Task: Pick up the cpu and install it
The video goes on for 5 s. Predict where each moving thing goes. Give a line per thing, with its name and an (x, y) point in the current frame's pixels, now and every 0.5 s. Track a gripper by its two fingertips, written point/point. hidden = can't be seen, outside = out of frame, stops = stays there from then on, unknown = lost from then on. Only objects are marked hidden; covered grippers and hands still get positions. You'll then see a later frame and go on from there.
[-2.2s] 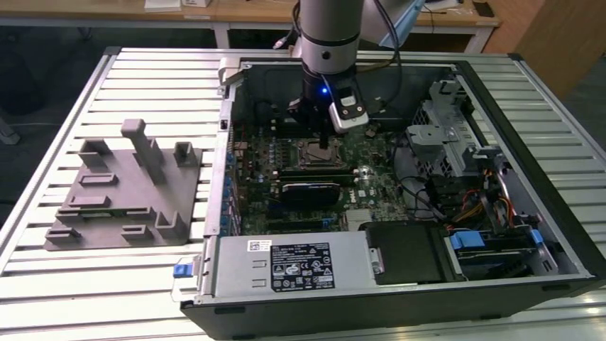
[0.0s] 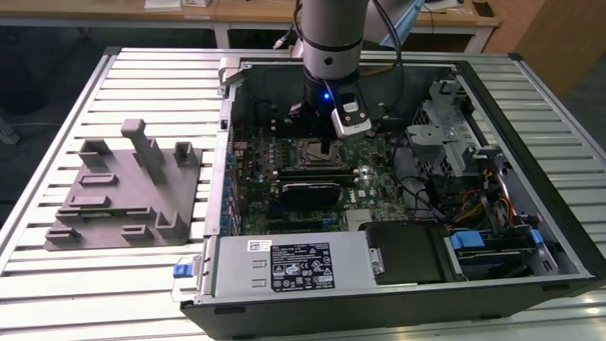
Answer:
gripper: (326, 158)/(326, 158) (326, 160)/(326, 159) (327, 162)/(326, 162) (327, 163)/(327, 163) (328, 166)/(327, 166) (326, 167)/(326, 167) (324, 168)/(323, 168) (321, 168)/(321, 168) (318, 169)/(317, 169) (313, 170)/(313, 170) (311, 171)/(311, 171)

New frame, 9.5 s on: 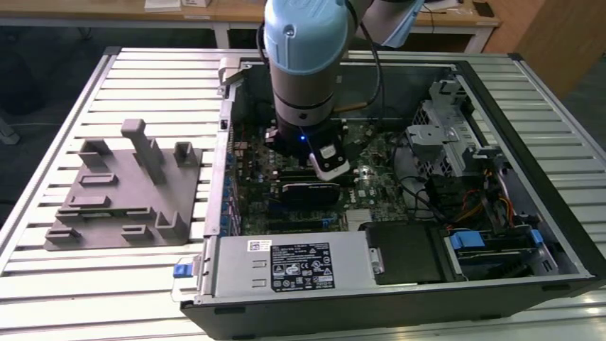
gripper: (304, 169)/(304, 169) (304, 168)/(304, 168) (305, 166)/(304, 166) (305, 162)/(305, 162) (305, 157)/(305, 157) (306, 154)/(306, 154) (310, 152)/(309, 152) (315, 153)/(315, 153) (316, 156)/(316, 156) (316, 159)/(316, 159) (316, 162)/(316, 162)

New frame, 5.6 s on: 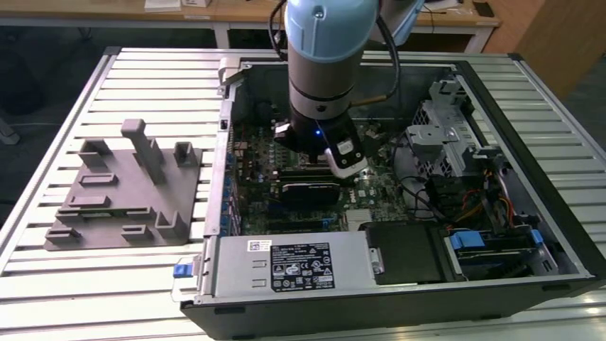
gripper: (314, 166)/(313, 166) (310, 169)/(310, 169) (309, 171)/(308, 171) (307, 171)/(306, 171) (306, 171)/(306, 171) (305, 173)/(305, 173) stops

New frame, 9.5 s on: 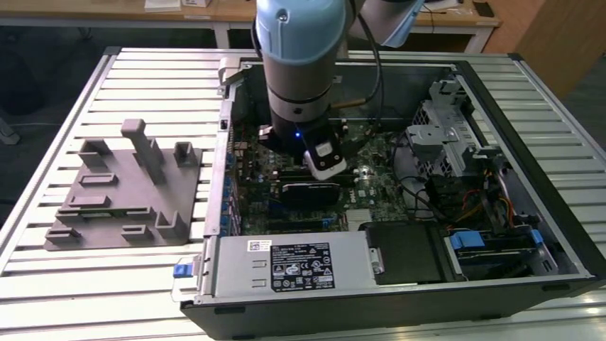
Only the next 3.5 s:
gripper: (301, 169)/(300, 169) (301, 169)/(301, 169) (301, 164)/(301, 164) (305, 161)/(304, 161) (309, 161)/(309, 161) (314, 161)/(314, 161) (319, 159)/(319, 159) (323, 156)/(322, 156)

